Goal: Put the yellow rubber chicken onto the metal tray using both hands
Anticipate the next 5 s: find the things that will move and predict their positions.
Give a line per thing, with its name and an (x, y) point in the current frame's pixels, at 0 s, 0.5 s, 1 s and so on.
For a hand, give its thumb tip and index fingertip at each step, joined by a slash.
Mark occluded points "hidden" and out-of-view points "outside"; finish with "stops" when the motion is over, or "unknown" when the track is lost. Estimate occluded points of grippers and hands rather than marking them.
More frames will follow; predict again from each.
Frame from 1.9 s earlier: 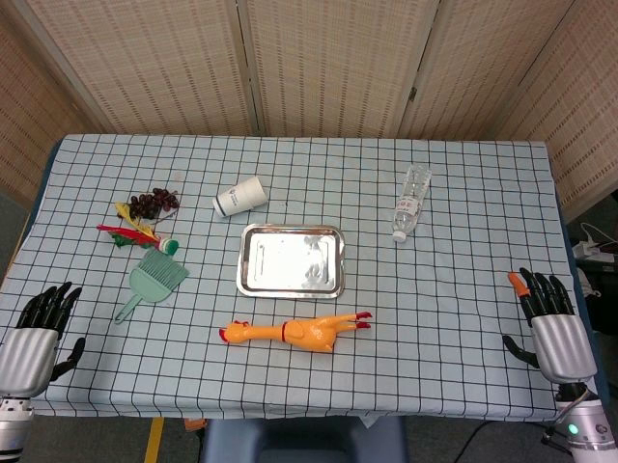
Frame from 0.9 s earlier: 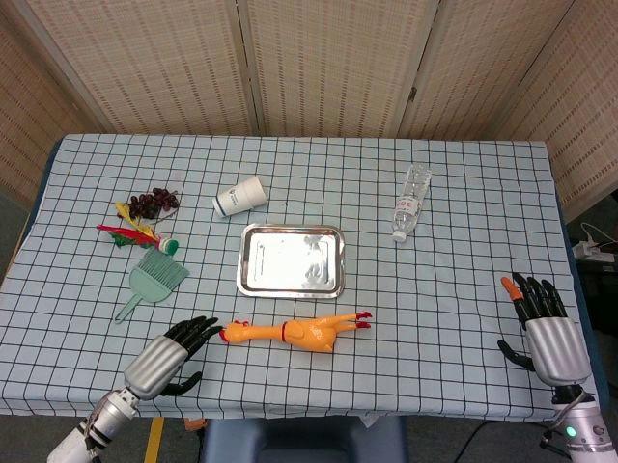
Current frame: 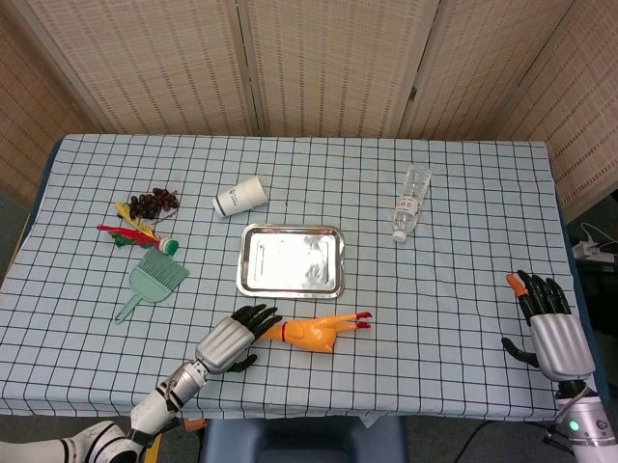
left robot hand: (255, 356)/(281, 317) (265, 352)/(288, 318) (268, 342)/(280, 327) (269, 342)/(280, 328) (266, 336)/(276, 322) (264, 335)/(273, 321) (267, 337)/(275, 323) (269, 337)/(278, 324) (268, 336)/(277, 324) stops
right robot hand: (503, 339)/(508, 275) (501, 340)/(506, 277) (500, 342)/(504, 279) (501, 342)/(505, 279) (500, 344)/(504, 280) (464, 344)/(463, 278) (397, 348)/(381, 282) (344, 357)/(320, 301) (325, 358)/(308, 320) (321, 356)/(305, 320) (328, 367)/(299, 304)

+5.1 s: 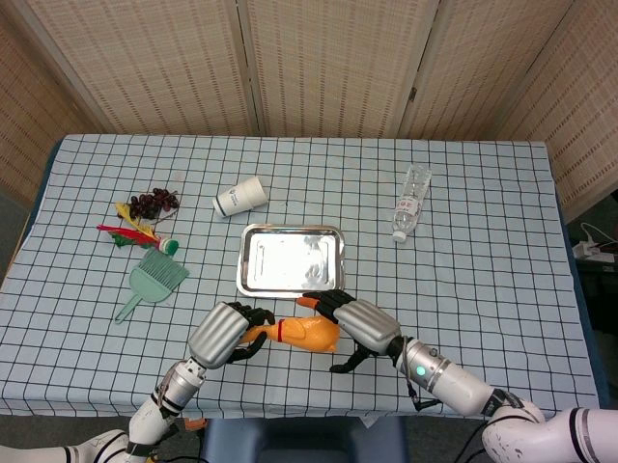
yellow rubber chicken: (298, 332) (301, 333) (299, 332) (299, 331) (291, 314) (295, 288) (286, 254) (289, 258) (290, 273) stops
left robot hand: (265, 334)/(272, 322) (267, 335)/(275, 323) (266, 334)/(273, 322) (266, 330)/(273, 319) (258, 318)/(265, 307) (267, 293)/(272, 283) (260, 258)/(264, 249) (263, 259)/(268, 244) (263, 263)/(272, 222) (241, 274)/(248, 228) (122, 335)/(116, 284)
right robot hand: (330, 369)/(297, 300) (332, 362)/(306, 316) (322, 354)/(305, 317) (325, 355)/(308, 318) (337, 339)/(311, 264) (396, 318)/(380, 241) (407, 319)/(390, 246) (403, 320)/(386, 246) (400, 323)/(385, 248) (417, 329)/(405, 254) (473, 350)/(472, 281)

